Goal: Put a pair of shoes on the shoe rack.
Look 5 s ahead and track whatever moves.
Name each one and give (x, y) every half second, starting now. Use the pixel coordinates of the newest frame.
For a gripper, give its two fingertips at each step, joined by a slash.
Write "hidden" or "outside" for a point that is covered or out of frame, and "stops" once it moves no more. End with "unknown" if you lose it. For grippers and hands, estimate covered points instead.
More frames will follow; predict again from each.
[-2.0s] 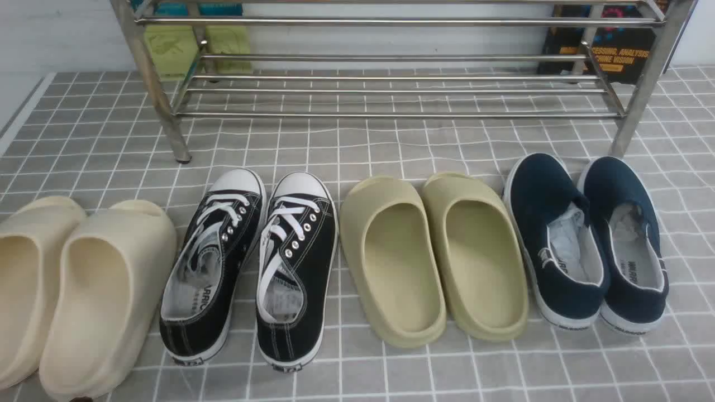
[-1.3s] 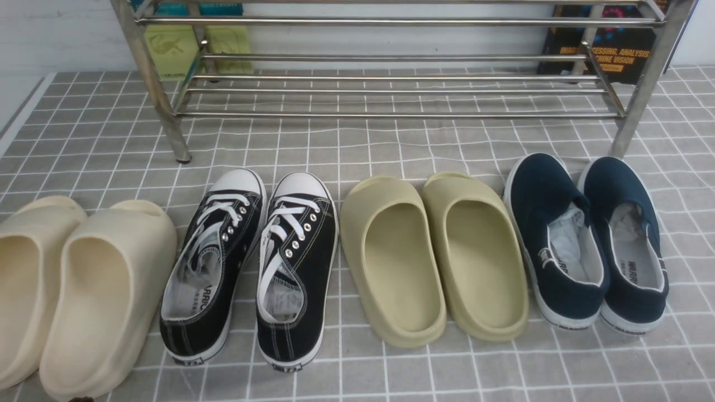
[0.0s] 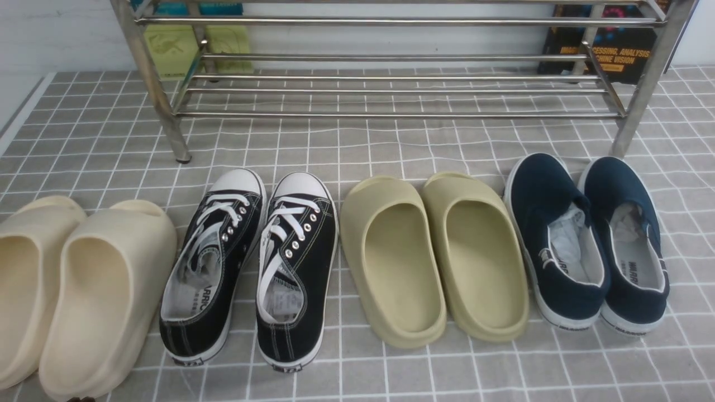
navy slip-on shoe: (555, 240) (555, 240) (555, 240) (555, 240) (555, 240) (555, 240) (553, 206) (524, 109) (511, 72) (495, 74) (494, 78)
robot's right gripper: outside outside outside outside (616, 209)/(631, 206) (537, 268)/(557, 261) (551, 215)/(557, 214) (520, 119)/(525, 117) (502, 84)/(507, 82) (496, 55)/(541, 43) (633, 112)/(691, 104)

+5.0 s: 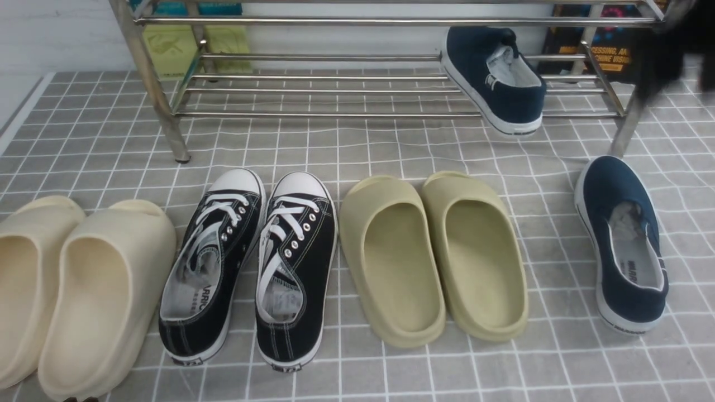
navy slip-on shoe: (623, 243) (623, 243) (625, 155) (593, 88) (573, 76) stops
robot's right gripper: (633, 112)/(691, 104) (597, 275)/(624, 275) (622, 194)/(625, 194) (581, 104)/(583, 104) (554, 97)/(572, 89) (590, 72)/(628, 57) outside outside outside outside outside

